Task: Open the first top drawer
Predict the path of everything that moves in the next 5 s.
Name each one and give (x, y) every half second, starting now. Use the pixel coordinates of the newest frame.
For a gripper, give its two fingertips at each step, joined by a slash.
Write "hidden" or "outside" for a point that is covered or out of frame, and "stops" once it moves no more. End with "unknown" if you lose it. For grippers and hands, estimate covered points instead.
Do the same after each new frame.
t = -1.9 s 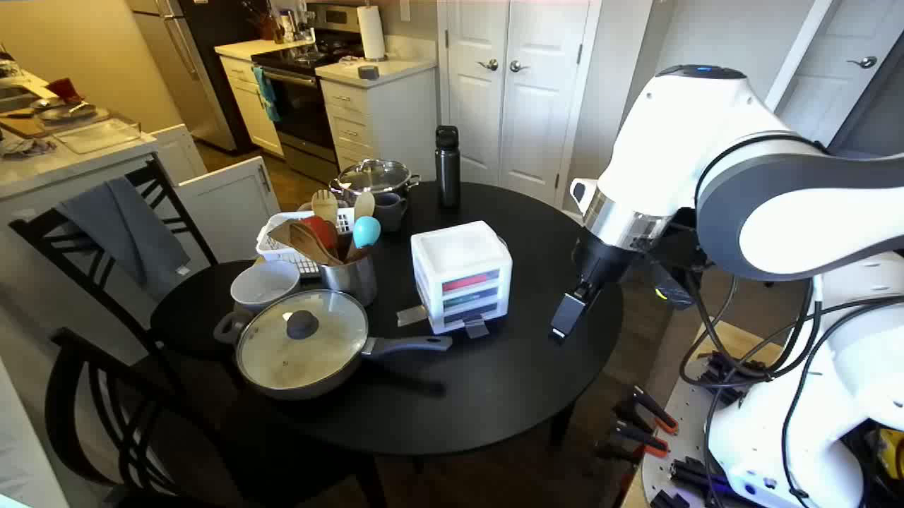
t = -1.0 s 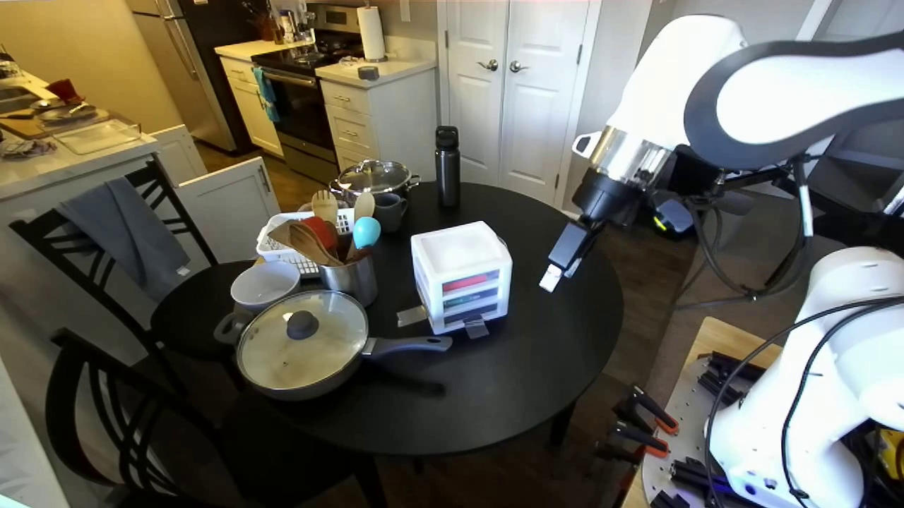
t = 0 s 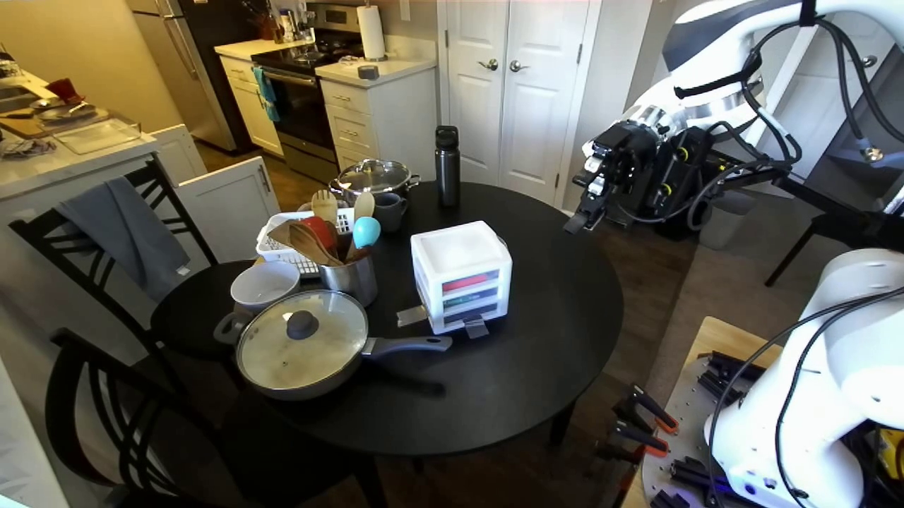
gripper: (570, 233)/(578, 189) (570, 236)/(576, 193) (570, 236)/(576, 193) (588, 232)/(600, 185) (568, 237)/(577, 195) (554, 246)/(552, 214) (554, 246)/(551, 214) (551, 250)/(546, 220) (531, 241)/(526, 213) (527, 244)/(522, 216) (515, 259)/(506, 235)

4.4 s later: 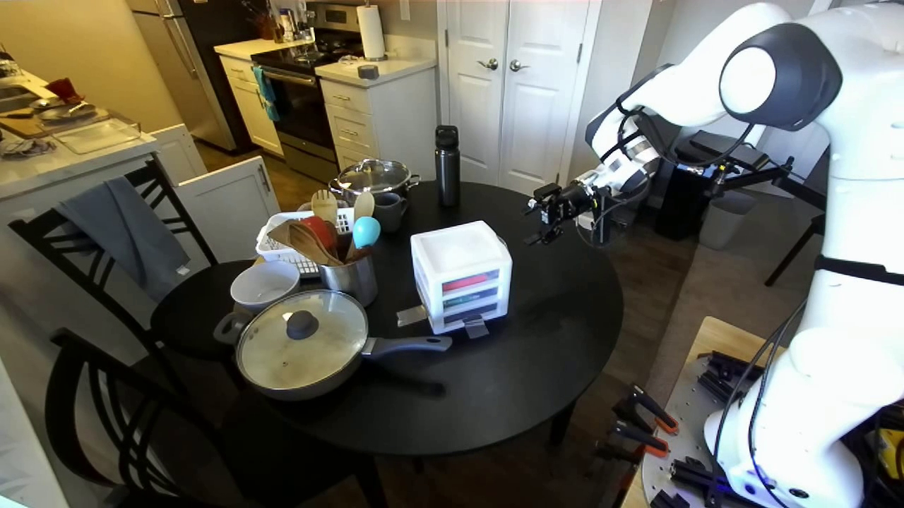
clear plastic drawer with small items: (466, 260) (466, 260) (466, 260) (466, 260) (466, 260) (466, 260) (466, 260) (472, 258) (483, 255) (490, 254) (494, 252)
gripper: (527, 244)/(522, 216) (518, 255)/(510, 229) (513, 260)/(502, 237) (516, 253)/(509, 231) (513, 257)/(506, 236) (504, 249)/(502, 241) (501, 246)/(501, 242) (507, 243)/(506, 240) (516, 241)/(515, 237) (523, 240)/(522, 237) (526, 239)/(525, 236)

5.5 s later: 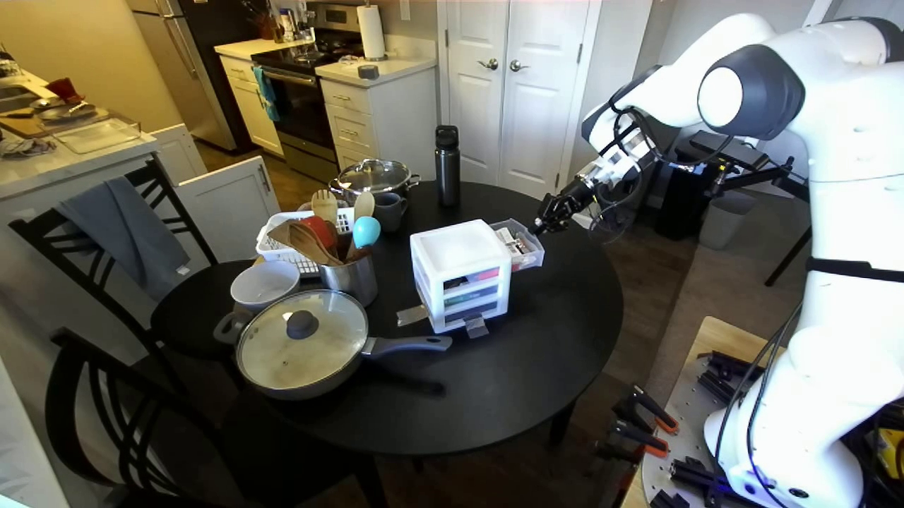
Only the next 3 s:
gripper: (533, 236)/(532, 234) (547, 233)/(545, 231) (549, 232)/(547, 230) (558, 227)/(552, 221) (558, 210)/(545, 199) (552, 184)/(538, 171) (552, 182)/(538, 169)

